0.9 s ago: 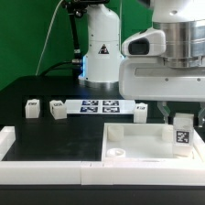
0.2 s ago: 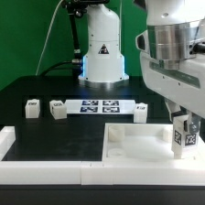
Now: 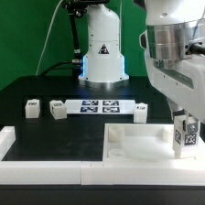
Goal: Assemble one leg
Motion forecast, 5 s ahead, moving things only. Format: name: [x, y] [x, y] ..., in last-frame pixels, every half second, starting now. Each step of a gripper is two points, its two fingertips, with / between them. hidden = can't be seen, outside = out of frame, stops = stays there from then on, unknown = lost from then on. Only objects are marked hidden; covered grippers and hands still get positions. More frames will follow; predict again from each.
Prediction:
robot gripper: [179, 119]/[191, 131] [176, 115]/[201, 134] [166, 121]/[203, 132] [163, 128]/[203, 126] [171, 129]/[199, 127] [175, 128]/[197, 128] [175, 123]/[193, 134] [170, 123]/[197, 134] [165, 123]/[201, 133] [160, 123]/[203, 133] [163, 130]/[203, 127]

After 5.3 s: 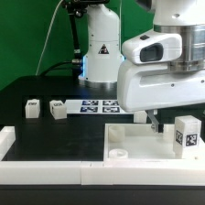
white table leg with markers: [187, 138] [181, 138] [183, 139] [185, 138] [186, 138] [187, 138] [187, 138] [187, 138] [185, 138] [173, 136] [163, 136]
white square tabletop: [153, 146] [150, 145] [152, 145] [153, 146] [153, 146] [153, 146] [153, 146] [153, 146] [152, 145] [142, 142] [136, 143]
robot gripper: [161, 132]/[203, 125] [172, 131]/[194, 129] [172, 128]/[194, 132] [175, 123]/[194, 135] [174, 120]/[200, 139] [168, 123]/[203, 135] [165, 128]/[203, 128] [171, 131]/[203, 124] [176, 129]/[197, 127] [164, 124]/[186, 130] [153, 120]/[175, 132]

